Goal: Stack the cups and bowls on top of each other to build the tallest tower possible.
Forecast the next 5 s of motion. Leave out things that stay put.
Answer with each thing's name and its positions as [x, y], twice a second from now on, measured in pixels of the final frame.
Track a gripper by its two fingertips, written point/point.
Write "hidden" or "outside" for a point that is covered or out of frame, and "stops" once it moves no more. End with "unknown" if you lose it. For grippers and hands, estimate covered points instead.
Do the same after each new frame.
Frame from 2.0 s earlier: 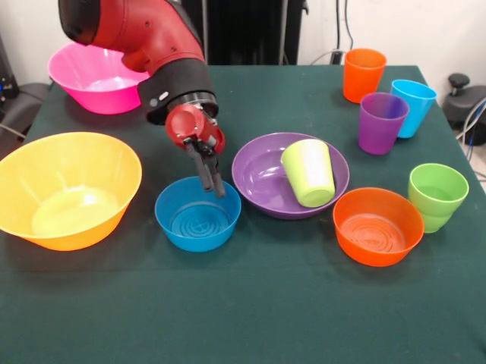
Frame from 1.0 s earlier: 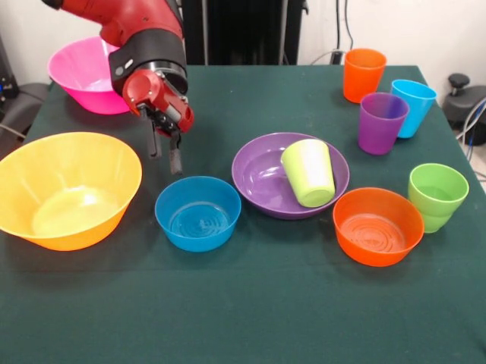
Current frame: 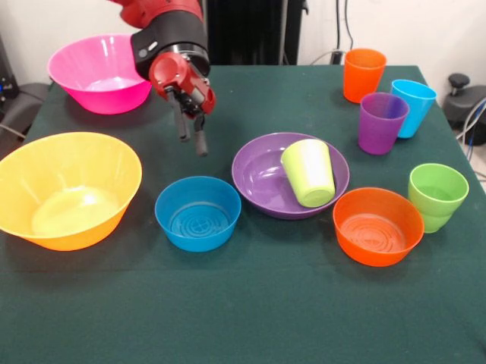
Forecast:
gripper: [206, 149]/[192, 138] [221, 135]/[208, 123] [242, 115]/[230, 102] [260, 109]/[249, 96] [254, 120]/[244, 110] [255, 125]/[246, 116] [265, 121]/[256, 112] [276, 114]/[267, 103] [276, 113]/[268, 102] [278, 113]/[271, 101] [283, 112]/[279, 100]

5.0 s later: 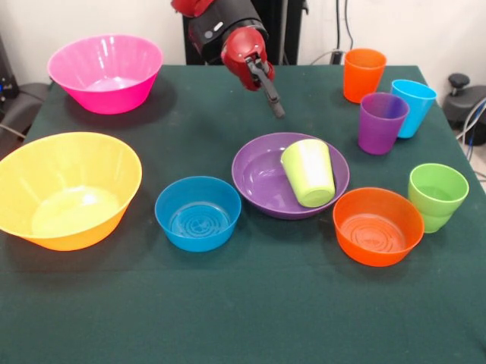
gripper: [283, 112]/[278, 100] [284, 111]/[281, 99] [283, 109]/[281, 98] [282, 109]/[279, 98] [282, 109]/[279, 98] [282, 109]/[279, 98] [282, 109]/[279, 98] [282, 109]/[279, 98] [274, 110]/[271, 98] [269, 116]/[266, 105] [268, 121]/[265, 111]

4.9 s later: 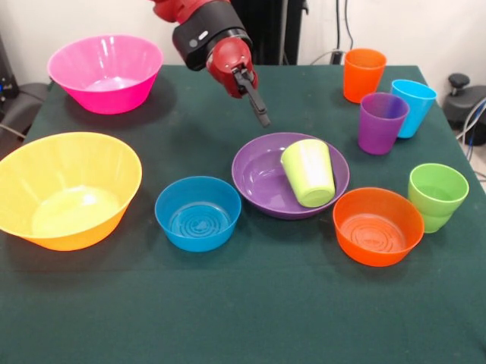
light green cup: [308, 171] [308, 171] [308, 171] [298, 173] [293, 169] [300, 171] [302, 172] [303, 173] [303, 173] [303, 173] [302, 163]
gripper: [268, 121]/[265, 110] [269, 127]/[266, 118] [269, 131]/[267, 123] [274, 134]/[273, 127] [280, 136]/[280, 130] [282, 136]/[282, 129] [281, 133]/[281, 126] [281, 132]/[280, 124] [282, 132]/[282, 124] [286, 133]/[286, 126] [285, 139]/[285, 133]

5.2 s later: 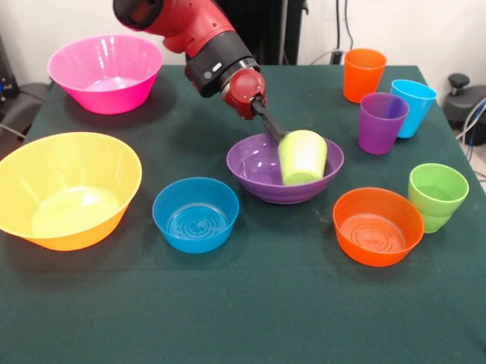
light green cup: [302, 158] [294, 156] [290, 157] [290, 157] [288, 165] [290, 165] [292, 160] stops
gripper: [283, 140]/[283, 134] [281, 142]/[281, 135] [281, 142]/[281, 135] [282, 140]/[283, 133] [291, 128]/[294, 118] [282, 125]/[287, 115] [242, 139]/[245, 134] [209, 121]/[214, 126] [173, 83]/[171, 88] [197, 75]/[183, 74] [231, 86]/[210, 79]

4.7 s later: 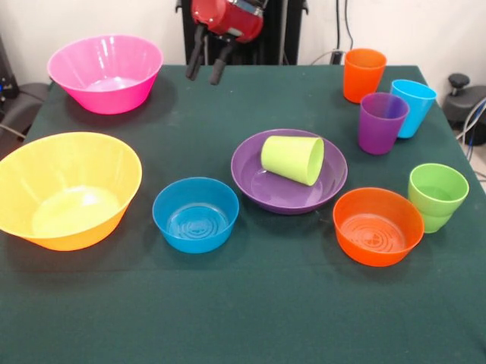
gripper: [217, 82]/[199, 78] [234, 86]/[210, 77] [230, 80]/[202, 66] [228, 79]/[200, 61] [227, 80]/[201, 62] [224, 84]/[198, 66] [239, 87]/[213, 71] [269, 100]/[244, 88] [294, 116]/[268, 107] [301, 117]/[275, 107] [307, 111]/[282, 101]

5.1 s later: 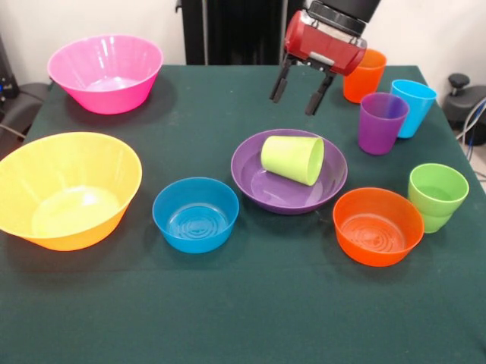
gripper: [307, 110]/[282, 100] [307, 116]/[281, 106] [315, 125]/[288, 116] [324, 126]/[295, 116] [326, 122]/[297, 112] [325, 123]/[297, 114] [335, 132]/[306, 124] [349, 143]/[321, 137] [348, 152]/[320, 146] [337, 154]/[311, 148] [331, 151]/[306, 145]

